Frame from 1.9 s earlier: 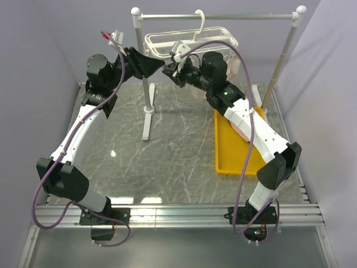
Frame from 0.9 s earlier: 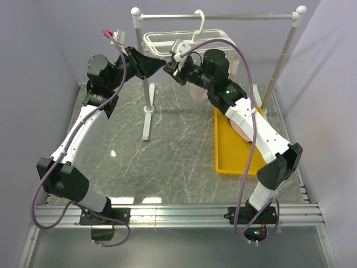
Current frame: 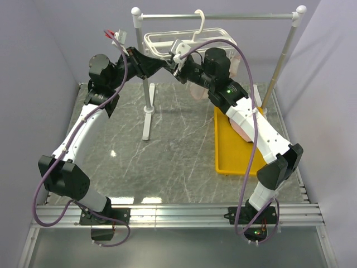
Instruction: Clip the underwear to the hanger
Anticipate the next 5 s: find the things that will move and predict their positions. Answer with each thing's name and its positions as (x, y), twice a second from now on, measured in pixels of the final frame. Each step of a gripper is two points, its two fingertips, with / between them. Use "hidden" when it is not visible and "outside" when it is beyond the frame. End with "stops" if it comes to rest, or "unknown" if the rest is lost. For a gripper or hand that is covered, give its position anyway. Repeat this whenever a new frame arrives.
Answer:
pale pink underwear: (214, 76) (214, 76) (216, 72) (219, 69) (220, 69) (221, 70) stops
robot's left gripper: (163, 61)/(165, 61) (164, 61)/(166, 61) (160, 60)/(166, 60) (161, 68)/(166, 69) (161, 67)/(165, 69) (163, 67)/(163, 67) (164, 66)/(164, 66) stops
robot's right gripper: (163, 66)/(165, 63) (163, 65)/(164, 63) (164, 73)/(165, 70) (164, 72)/(165, 70) (164, 73)/(165, 70) (164, 73)/(165, 70) (166, 84)/(172, 72) (205, 103)/(212, 92) (247, 127)/(251, 121) (242, 136)/(245, 131) (238, 135)/(238, 134)

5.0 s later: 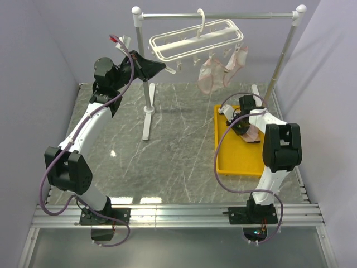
pink underwear with dark trim: (245, 126) (245, 126) (245, 126) (244, 128) (243, 132) (246, 137) (249, 143) (248, 143) (247, 144) (245, 145) (243, 146)
robot's right gripper: (237, 134)/(238, 134) (238, 126)/(242, 121) (233, 135)/(240, 128) (235, 131)/(236, 130) (236, 119)/(236, 119) (253, 130)/(253, 130) (245, 130)/(255, 119) (229, 139)/(237, 129) (233, 133)/(233, 133) (239, 111)/(239, 111) (241, 133)/(241, 133)

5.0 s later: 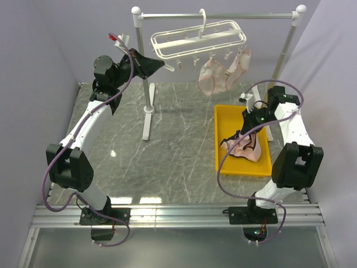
pink underwear with dark trim: (243, 146) (244, 142) (243, 142) (243, 142) (244, 142) (259, 110) (245, 136) (240, 146) (240, 146) (241, 142) (241, 142)
robot's right gripper: (241, 133)/(241, 133) (242, 123)/(243, 122) (237, 128)/(248, 120) (236, 124)/(245, 116) (246, 127)/(246, 127) (264, 87)/(264, 87) (236, 150)/(240, 142) (234, 150)/(236, 145) (233, 150)/(235, 148) (233, 130)/(239, 125) (224, 146)/(234, 141)

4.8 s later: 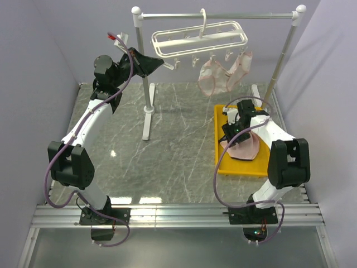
pink underwear with dark trim: (241, 142) (241, 142) (241, 143) (236, 130) (216, 116) (192, 109) (181, 100) (179, 98) stops
robot's left gripper: (162, 60)/(162, 60) (162, 60)/(162, 60) (161, 59)/(162, 59) (161, 60)/(161, 60) (162, 59)/(162, 59) (164, 59)/(164, 59) (167, 63)/(167, 63) (168, 68)/(168, 68) (169, 68)/(169, 68) (169, 67)/(169, 68) (169, 63)/(169, 70)
robot's right gripper: (229, 146)/(237, 142) (221, 147)/(231, 141) (225, 145)/(225, 145) (229, 118)/(229, 118) (218, 89)/(218, 89) (196, 92)/(196, 92) (186, 81)/(186, 81) (184, 74)/(184, 74) stops

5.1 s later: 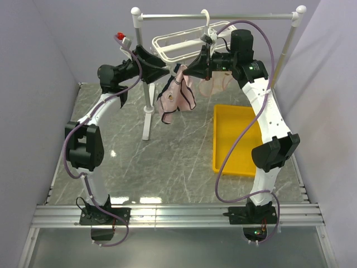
pink underwear with dark trim: (177, 95) (183, 93) (180, 96) (191, 93) (203, 95) (204, 94) (209, 94) (215, 94) (214, 97) (206, 103) (205, 105)
pale pink underwear: (220, 74) (222, 73) (222, 69) (223, 60) (225, 50) (217, 51) (216, 51) (214, 50) (216, 51) (221, 53) (221, 53)
robot's left gripper: (168, 62)/(169, 70) (152, 64)/(155, 74) (148, 64)/(156, 75) (156, 52)/(166, 64) (160, 61)/(168, 72) (168, 61)/(174, 73) (179, 67)/(179, 67) (181, 68)/(181, 68) (185, 69)/(185, 71) (180, 74)/(183, 86) (192, 75)/(195, 91)
robot's right gripper: (183, 72)/(183, 72) (186, 71)/(186, 71) (193, 72)/(193, 72) (199, 69)/(199, 69) (207, 66)/(207, 66) (212, 65)/(212, 65) (215, 65)/(215, 65) (223, 61)/(223, 61) (219, 71)/(219, 71) (217, 78)/(217, 78) (215, 77)/(215, 77)

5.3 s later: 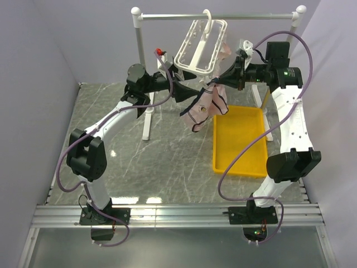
pink underwear with dark trim: (205, 106) (204, 109) (211, 108) (215, 108) (215, 111) (216, 110) (216, 108) (217, 106) (220, 104) (218, 106) (210, 103)
pale pink underwear: (221, 54) (213, 51) (210, 50) (209, 50) (207, 50) (208, 51) (210, 51) stops
robot's left gripper: (196, 76)/(199, 91) (205, 78)/(207, 94) (207, 85)/(208, 88) (207, 85)/(208, 88) (208, 85)/(208, 88) (205, 82)/(207, 92) (184, 86)/(188, 99) (184, 101)/(190, 106) (198, 108)/(203, 109) (208, 108)/(208, 108) (189, 98)/(189, 98)
robot's right gripper: (215, 81)/(215, 81) (212, 85)/(212, 85) (220, 91)/(220, 90) (225, 102)/(234, 88) (223, 97)/(232, 85) (224, 91)/(225, 89) (225, 87)/(225, 87) (225, 84)/(225, 84) (224, 82)/(224, 82) (224, 82)/(224, 82) (229, 82)/(229, 82)

